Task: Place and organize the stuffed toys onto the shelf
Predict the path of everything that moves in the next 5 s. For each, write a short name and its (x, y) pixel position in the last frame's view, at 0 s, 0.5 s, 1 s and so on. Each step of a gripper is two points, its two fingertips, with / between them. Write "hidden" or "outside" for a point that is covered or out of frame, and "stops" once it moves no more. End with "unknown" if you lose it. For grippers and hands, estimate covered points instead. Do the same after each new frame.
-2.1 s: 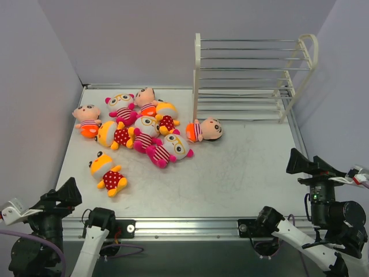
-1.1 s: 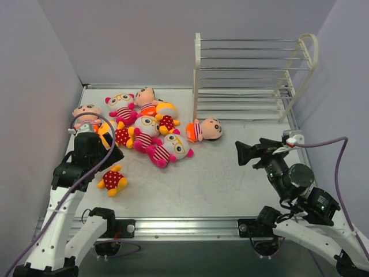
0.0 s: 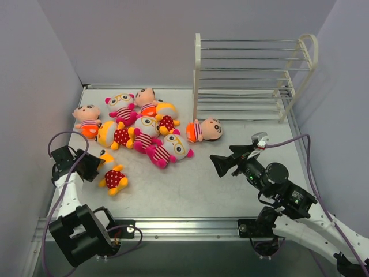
yellow plush toy in red polka-dot outfit: (110, 173) (112, 168) (117, 162) (116, 162) (114, 162) (113, 162) (116, 160) (136, 143) (184, 104) (246, 59) (282, 48)
robot's left gripper: (99, 172)/(104, 161) (101, 161)/(101, 161) (108, 154)/(108, 154) (107, 153)/(107, 153) (105, 153)/(105, 153) (104, 153)/(104, 153) (103, 156)/(106, 151) (88, 141)/(105, 129) (92, 136)/(112, 129) (100, 133)/(120, 129) (116, 135)/(136, 135)
robot's right gripper: (210, 156)/(227, 147) (193, 159)/(210, 150) (158, 175)/(174, 164) (128, 178)/(144, 166) (121, 183)/(132, 173) (121, 179)/(129, 172) (124, 177)/(126, 175) (137, 168)/(139, 166) (195, 118)/(198, 117) (250, 78)/(253, 77) (286, 67)/(289, 67)

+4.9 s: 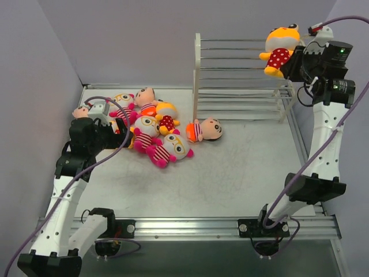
yellow plush toy in red polka-dot outfit: (281, 50) (288, 37) (289, 40) (289, 43) (291, 45) (291, 45) (291, 45) (291, 45) (291, 45) (290, 44) (288, 42)
robot's left gripper: (112, 134)/(132, 133) (119, 139)/(139, 141) (115, 140)/(136, 142) stops
robot's right gripper: (281, 67)/(284, 67) (288, 56)/(290, 55) (288, 57)/(291, 57) (291, 59)/(293, 58) (289, 58)/(302, 57) (294, 49)/(314, 50) (299, 49)/(315, 62) (296, 49)/(307, 64) (294, 53)/(302, 64) (298, 56)/(298, 57) (298, 52)/(298, 53)

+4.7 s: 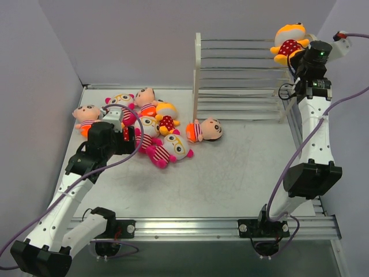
robot's right gripper: (298, 53)/(298, 54) (299, 52)/(300, 53) (299, 52)/(300, 53) (297, 48)/(304, 56) (298, 50)/(302, 55) (301, 52)/(301, 53) (301, 56)/(302, 57) (300, 51)/(304, 59) (302, 48)/(307, 57) (301, 48)/(311, 62) (306, 62)/(327, 76)

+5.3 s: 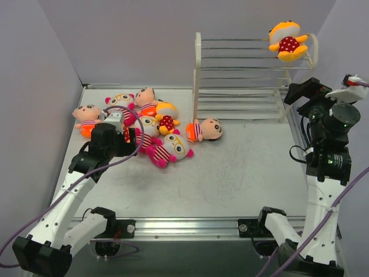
yellow plush toy in red polka-dot outfit: (115, 135) (115, 135) (115, 135) (115, 135) (114, 136) (104, 122) (120, 138) (131, 150) (132, 151) (133, 149) (134, 149)
robot's left gripper: (116, 144)/(137, 145) (104, 148)/(121, 140) (101, 151)/(109, 136) (101, 146)/(108, 132) (104, 137)/(105, 135) (92, 121)/(92, 121) (109, 132)/(109, 132) (119, 143)/(120, 143) (121, 144)/(122, 143) stops
robot's right gripper: (292, 84)/(315, 94) (261, 117)/(285, 118) (248, 130)/(271, 127) (245, 133)/(267, 129) (243, 133)/(266, 129) (227, 137)/(247, 130) (180, 164)/(197, 151) (148, 178)/(165, 163) (131, 183)/(146, 167) (130, 181)/(143, 168) (139, 171)/(139, 170)

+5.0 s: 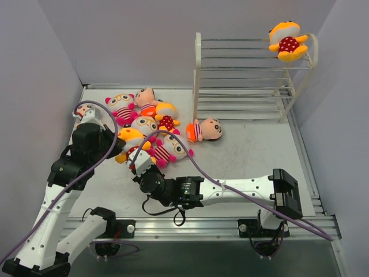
yellow plush toy in red polka-dot outfit: (134, 149) (140, 146) (173, 124) (222, 82) (235, 55) (251, 42) (250, 39) (257, 38) (254, 41) stops
robot's left gripper: (123, 142)/(124, 142) (111, 140)/(129, 132) (95, 131)/(116, 123) (100, 148)/(121, 143) (106, 153)/(127, 150) (108, 151)/(128, 147) stops
robot's right gripper: (139, 170)/(139, 170) (148, 163)/(149, 163) (183, 146)/(183, 146) (232, 104)/(233, 104) (244, 69)/(245, 68) (255, 56)/(256, 56) (252, 51)/(253, 51) (260, 48)/(261, 48) (254, 56)/(255, 56) (251, 58)/(254, 58) (248, 58)/(255, 57)

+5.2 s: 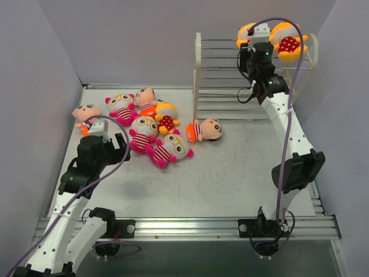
robot's right gripper: (246, 58)/(255, 57) (244, 59)/(254, 59) (252, 49)/(264, 49) (274, 40)/(285, 42) (264, 43)/(274, 45) (263, 47)/(268, 47) (265, 51)/(266, 51) (265, 50)/(267, 51) (266, 50)/(267, 50) (264, 49)/(265, 49) (261, 52)/(263, 53)

